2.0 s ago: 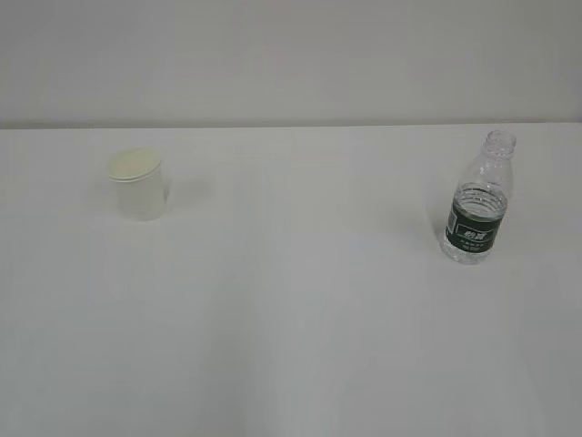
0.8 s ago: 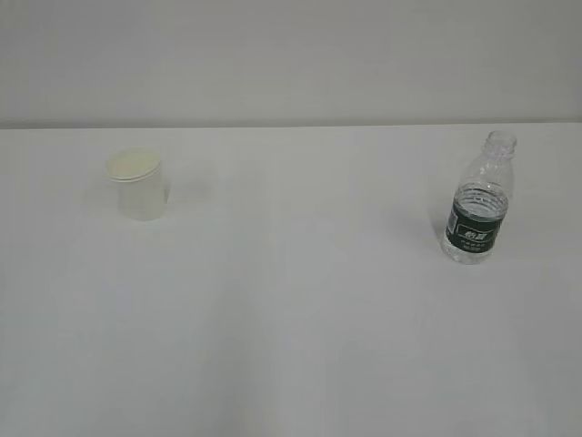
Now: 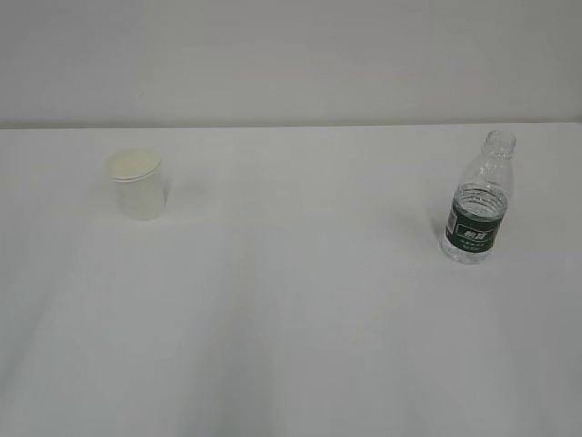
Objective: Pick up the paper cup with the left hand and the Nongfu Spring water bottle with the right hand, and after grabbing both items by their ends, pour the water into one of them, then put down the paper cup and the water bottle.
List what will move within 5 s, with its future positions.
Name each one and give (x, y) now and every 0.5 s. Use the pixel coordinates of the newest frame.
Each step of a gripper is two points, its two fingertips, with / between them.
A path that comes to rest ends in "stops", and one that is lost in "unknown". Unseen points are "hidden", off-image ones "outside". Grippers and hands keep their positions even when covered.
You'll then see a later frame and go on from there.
robot's left gripper: outside outside outside (41, 63)/(91, 70) (84, 114)/(138, 126) (108, 147)/(158, 160) (107, 146)/(156, 155) (112, 183)/(158, 192) (114, 192)/(160, 201) stops
robot's right gripper: outside outside outside outside (567, 137)/outside (508, 180)/(571, 176) (477, 249)/(532, 250) (461, 240)/(513, 240) (444, 228)/(492, 228) (436, 221)/(482, 221) (434, 213)/(479, 213)

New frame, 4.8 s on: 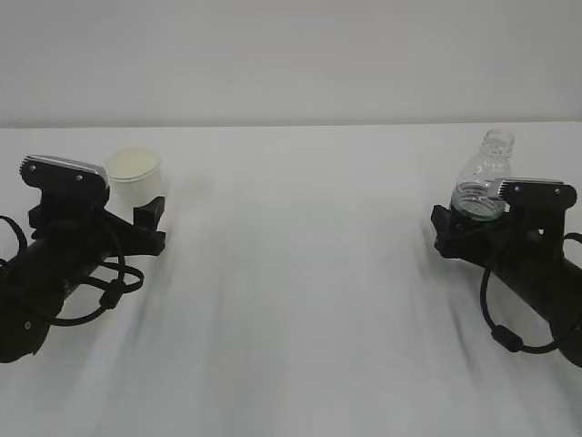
clear water bottle with green label: (478, 198) (480, 198) (482, 198) (481, 198) (487, 199) (501, 199) (520, 200) (526, 201) stops
robot's left gripper: (114, 194)/(160, 203) (114, 195)/(160, 204) (114, 195)/(160, 204) (114, 195)/(160, 204) (114, 195)/(160, 204) (114, 195)/(160, 204) (88, 197)/(140, 201) (102, 181)/(156, 188) (119, 201)/(168, 205) (130, 191)/(177, 194) (130, 188)/(175, 190)
robot's right gripper: (435, 216)/(480, 217) (436, 213)/(478, 213) (440, 212)/(474, 213) (440, 213)/(472, 212) (442, 226)/(472, 220) (459, 222)/(490, 215) (482, 224)/(517, 215) stops

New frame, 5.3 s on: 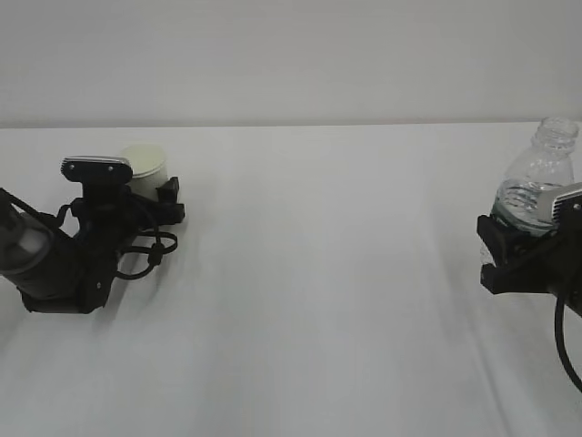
white paper cup: (145, 181) (145, 181) (145, 181) (133, 176) (121, 171) (155, 201) (208, 237) (278, 242) (339, 245) (373, 268) (383, 276)
clear water bottle with green label: (526, 201) (526, 201) (526, 201) (526, 201) (526, 201) (524, 202) (523, 201) (524, 191) (520, 205) (522, 213) (530, 213)
robot's left gripper: (133, 182)/(176, 184) (136, 181)/(177, 182) (138, 181)/(175, 182) (138, 174)/(171, 175) (118, 170)/(154, 171) (149, 193)/(181, 205) (217, 239)/(239, 260) (295, 244)/(315, 271) (354, 240)/(373, 270) (392, 273)/(410, 307) (397, 278)/(414, 313)
robot's right gripper: (481, 224)/(516, 215) (481, 224)/(516, 215) (481, 224)/(516, 215) (481, 225)/(516, 215) (481, 225)/(516, 215) (481, 224)/(516, 215) (475, 227)/(509, 215) (475, 208)/(510, 195) (476, 232)/(509, 216) (481, 241)/(513, 223) (490, 243)/(523, 222)

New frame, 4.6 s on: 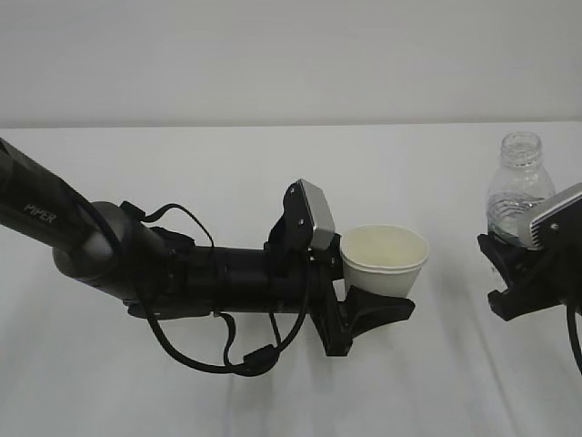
white paper cup: (382, 274) (383, 276) (384, 279) (389, 278) (412, 289) (426, 286) (423, 279) (420, 287) (419, 292) (422, 293) (425, 295)
clear water bottle with green label: (523, 216) (533, 212) (543, 207) (546, 214) (550, 224) (554, 227) (555, 226) (556, 225) (555, 221) (553, 221) (550, 221)
robot's left gripper: (394, 274)/(412, 309) (398, 279)/(415, 314) (398, 280)/(415, 315) (400, 282)/(416, 318) (416, 287)/(431, 324) (440, 277)/(460, 317) (434, 276)/(455, 314) (435, 282)/(456, 321) (432, 289)/(453, 327) (435, 292)/(455, 330) (441, 295)/(459, 334)
robot's right gripper: (483, 241)/(516, 222) (492, 250)/(524, 229) (507, 221)/(542, 200) (509, 244)/(542, 220) (515, 247)/(543, 217) (529, 247)/(554, 214) (533, 235)/(555, 200) (535, 232)/(554, 196) (536, 229)/(554, 192) stops

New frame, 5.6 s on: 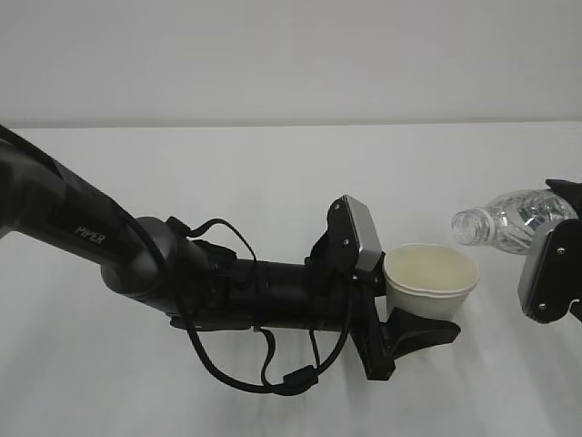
robot's right gripper: (541, 224)/(552, 186) (548, 221)/(558, 183) (549, 219)/(557, 181) (550, 218)/(557, 180) (550, 218)/(556, 180) (547, 218)/(553, 180) (547, 218)/(552, 180) (547, 218)/(552, 180) (547, 217)/(552, 179) (548, 215)/(553, 176) (549, 212)/(554, 173)

